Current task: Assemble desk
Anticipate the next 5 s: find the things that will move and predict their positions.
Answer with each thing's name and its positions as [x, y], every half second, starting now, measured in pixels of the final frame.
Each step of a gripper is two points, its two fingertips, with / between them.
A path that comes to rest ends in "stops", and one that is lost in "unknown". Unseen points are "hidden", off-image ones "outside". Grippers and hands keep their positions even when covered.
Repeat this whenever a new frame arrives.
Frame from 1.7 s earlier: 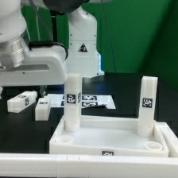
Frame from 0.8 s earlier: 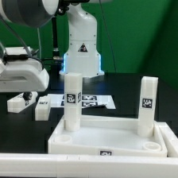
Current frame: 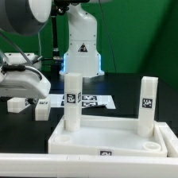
white desk leg: [43, 108] [43, 108] [43, 108] [43, 108] [43, 108] [43, 108] [43, 108] [43, 108] [43, 107] [41, 106] [38, 101]
white desk top with attached legs: [108, 136] [108, 136] [108, 136] [107, 136] [105, 136] [104, 135] stops
gripper: [7, 100]/[31, 101] [13, 98]/[36, 99] [17, 100]/[40, 103] [20, 102]/[43, 104] [23, 104]/[47, 106] [24, 106]/[48, 109] [27, 106]/[50, 109] [28, 110]/[51, 113] [32, 111]/[47, 113] [34, 111]/[44, 112] [29, 103]/[40, 103]

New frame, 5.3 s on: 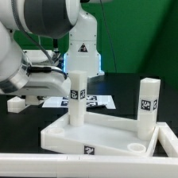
white desk leg: [37, 95] [31, 91] [27, 96] [30, 92] [51, 85] [71, 85] [92, 86] [115, 90] [133, 97] [137, 100] [143, 106]
gripper: [27, 98]/[39, 98] [20, 91]/[33, 91] [16, 88]/[30, 88] [13, 81]/[28, 82] [45, 65]/[61, 65] [48, 64]/[65, 65] [96, 62]/[113, 62] [102, 65]/[120, 65] [124, 71]/[142, 70] [134, 78]/[153, 78] [134, 81]/[153, 81]

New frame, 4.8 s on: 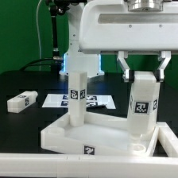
white desk leg: [141, 105] [144, 108] [144, 111] [144, 114] [143, 116] [142, 117] stops
gripper: [134, 81]/[153, 81] [137, 83]/[155, 83] [137, 85]/[155, 85] [136, 86]/[154, 87] [137, 92]/[155, 92] [136, 92]/[154, 92] [130, 93]/[157, 93] [119, 93]/[158, 94] [115, 88]/[155, 89] [115, 90]/[154, 91] [114, 93]/[152, 94]

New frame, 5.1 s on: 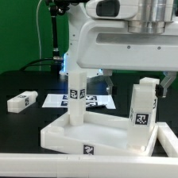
white desk leg: [142, 117] [142, 117] [141, 117] [136, 117] [133, 119] [133, 119] [134, 119] stops
gripper: [116, 94]/[154, 95] [122, 93]/[161, 94] [133, 93]/[150, 94] [129, 91]/[147, 93] [128, 94]/[144, 98] [132, 94]/[143, 99] [134, 94]/[142, 100] [126, 93]/[152, 104] [123, 95]/[161, 102] [118, 99]/[157, 101] [123, 100]/[147, 100]

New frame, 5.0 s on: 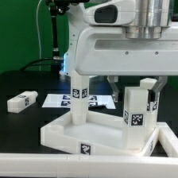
white desk leg: [135, 119] [134, 119] [133, 119] [135, 119] [137, 120] [137, 120] [137, 120] [137, 120] [137, 120] [134, 120] [132, 120]
gripper: [123, 100]/[147, 100] [126, 100]/[143, 100] [125, 100]/[142, 102] [129, 99]/[142, 103] [132, 99]/[141, 104] [126, 96]/[150, 107] [119, 98]/[155, 104] [117, 101]/[156, 103] [116, 104]/[152, 102] [126, 104]/[142, 103] [125, 103]/[143, 104]

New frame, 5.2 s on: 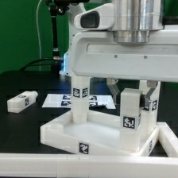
white desk leg: [131, 120] [132, 121] [134, 121] [136, 121] stops
gripper: [123, 103]/[141, 105] [125, 103]/[140, 107] [131, 103]/[139, 108] [135, 103]/[140, 108] [128, 100]/[151, 111] [124, 102]/[160, 109] [120, 104]/[159, 107] [121, 105]/[153, 106] [128, 105]/[145, 106] [128, 105]/[145, 107] [132, 104]/[145, 108]

